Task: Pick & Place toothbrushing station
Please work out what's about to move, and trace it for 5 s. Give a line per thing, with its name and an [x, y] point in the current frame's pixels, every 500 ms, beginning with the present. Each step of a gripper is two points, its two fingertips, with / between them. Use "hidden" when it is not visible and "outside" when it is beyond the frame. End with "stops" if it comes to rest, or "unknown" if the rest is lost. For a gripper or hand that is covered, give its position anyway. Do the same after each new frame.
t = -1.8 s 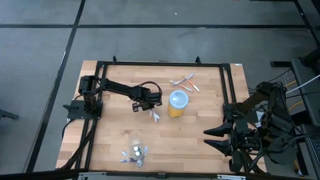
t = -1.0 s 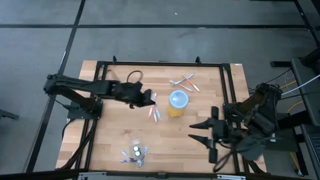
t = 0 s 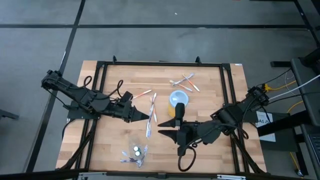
wrapped purple toothbrush: [150, 120] [151, 121] [150, 121] [150, 124] [154, 145] [146, 157] [138, 166] [134, 167] [134, 164] [131, 158] [130, 155]
robot's left gripper: [149, 118]/[149, 118] [150, 118]/[150, 118] [150, 118]/[150, 118] [149, 119]/[149, 119] [144, 113]/[144, 113] [125, 110]/[124, 113] [118, 121]/[118, 123] [119, 122]/[119, 124] [120, 123]/[120, 124] [101, 130]/[102, 131] [98, 126]/[98, 127]
robot's right gripper: [158, 130]/[158, 125] [154, 131]/[153, 126] [149, 132]/[148, 127] [148, 130]/[148, 130] [152, 141]/[152, 141] [144, 160]/[144, 160] [138, 172]/[138, 172] [133, 173]/[133, 173] [133, 172]/[133, 172] [128, 165]/[128, 165] [128, 159]/[128, 159]

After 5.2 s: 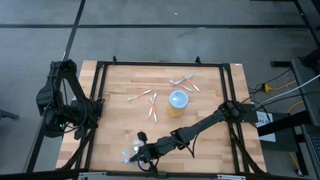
wrapped purple toothbrush: [131, 154] [134, 154] [135, 153] [137, 153] stops
robot's left gripper: [98, 126]/[98, 127] [100, 131]/[100, 132] [100, 132]/[100, 133] [101, 131]/[101, 132] [102, 131]/[102, 132] [104, 129]/[104, 130] [109, 121]/[109, 123] [119, 101]/[120, 102] [134, 93]/[134, 93] [154, 66]/[154, 66] [154, 68]/[154, 68]
robot's right gripper: [129, 161]/[129, 161] [133, 163]/[133, 163] [137, 161]/[137, 161] [139, 162]/[139, 162] [142, 167]/[142, 163] [149, 167]/[148, 163] [155, 156]/[153, 152] [190, 99]/[190, 98] [198, 88]/[198, 87] [196, 81]/[196, 81] [194, 84]/[194, 84]

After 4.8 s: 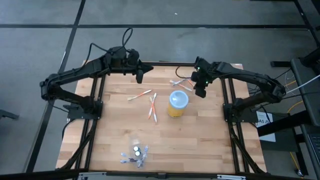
wrapped purple toothbrush: [183, 80] [183, 80] [183, 80] [185, 79] [185, 78] [185, 78] [181, 78] [180, 66] [175, 73] [165, 101] [154, 132]
robot's left gripper: [153, 68]/[153, 68] [155, 66]/[155, 66] [156, 64]/[156, 64] [156, 62]/[156, 63] [155, 60]/[155, 60] [155, 60]/[155, 60] [155, 62]/[155, 62] [154, 64]/[154, 64] [147, 81]/[147, 81] [124, 92]/[124, 92] [121, 106]/[121, 106]
robot's right gripper: [194, 89]/[194, 88] [185, 71]/[185, 71] [193, 72]/[194, 72] [191, 72]/[195, 74] [192, 72]/[195, 74] [193, 71]/[195, 72] [191, 71]/[191, 71] [184, 54]/[184, 54] [180, 59]/[180, 59] [176, 81]/[176, 81] [170, 120]/[170, 120]

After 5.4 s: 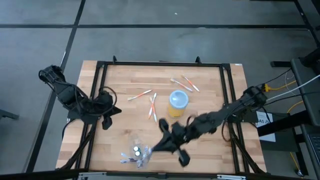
wrapped purple toothbrush: [146, 156] [142, 155] [138, 153] stops
robot's left gripper: [122, 111]/[122, 111] [115, 118]/[115, 118] [115, 129]/[115, 129] [115, 134]/[115, 134] [114, 135]/[114, 135] [107, 141]/[107, 141] [97, 148]/[97, 148] [95, 150]/[95, 151] [100, 154]/[100, 154] [126, 127]/[126, 127] [147, 95]/[147, 95]
robot's right gripper: [152, 150]/[152, 150] [136, 166]/[136, 166] [130, 155]/[130, 155] [132, 157]/[132, 157] [132, 159]/[132, 159] [134, 157]/[134, 157] [135, 155]/[135, 155] [132, 158]/[134, 153] [129, 138]/[132, 131] [157, 114]/[160, 108] [185, 82]/[189, 78]

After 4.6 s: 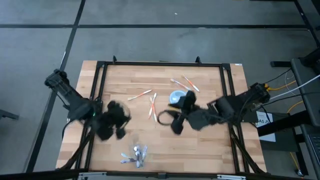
orange and white toothbrush: [190, 84] [190, 84] [190, 84] [190, 84] [190, 84] [190, 83] [190, 80] [189, 77] [188, 74] [183, 74] [179, 77]
robot's left gripper: [131, 119]/[131, 119] [148, 92]/[148, 92] [154, 84]/[154, 84] [153, 73]/[153, 73] [153, 70]/[153, 70] [155, 71]/[155, 71] [156, 76]/[156, 76] [156, 76]/[156, 76] [154, 76]/[154, 76] [162, 67]/[161, 70] [174, 74]/[174, 76]
robot's right gripper: [164, 110]/[167, 105] [188, 76]/[191, 72] [188, 61]/[191, 58] [194, 74]/[197, 72] [193, 80]/[195, 78] [192, 86]/[194, 84] [194, 90]/[196, 88] [193, 89]/[194, 89] [191, 78]/[192, 78] [183, 79]/[183, 79] [180, 87]/[180, 87]

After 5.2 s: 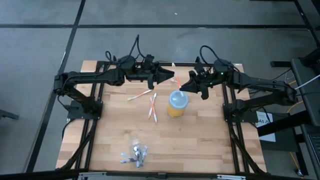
orange and white toothbrush: [178, 80] [176, 80] [175, 80] [170, 83] [158, 93] [147, 103] [139, 118] [132, 129] [129, 133] [131, 134] [133, 132]
robot's left gripper: [174, 73]/[174, 75] [174, 73]/[174, 75] [174, 73]/[174, 75] [174, 74]/[174, 74] [169, 72]/[169, 73] [151, 90]/[151, 90] [139, 111]/[139, 111] [130, 124]/[130, 124] [127, 125]/[127, 125] [126, 125]/[127, 125] [130, 120]/[130, 120]
robot's right gripper: [179, 89]/[179, 88] [177, 89]/[177, 89] [175, 90]/[174, 90] [175, 88]/[173, 85] [178, 81]/[176, 76] [185, 78]/[184, 73] [188, 85]/[186, 80] [190, 86]/[188, 81] stops

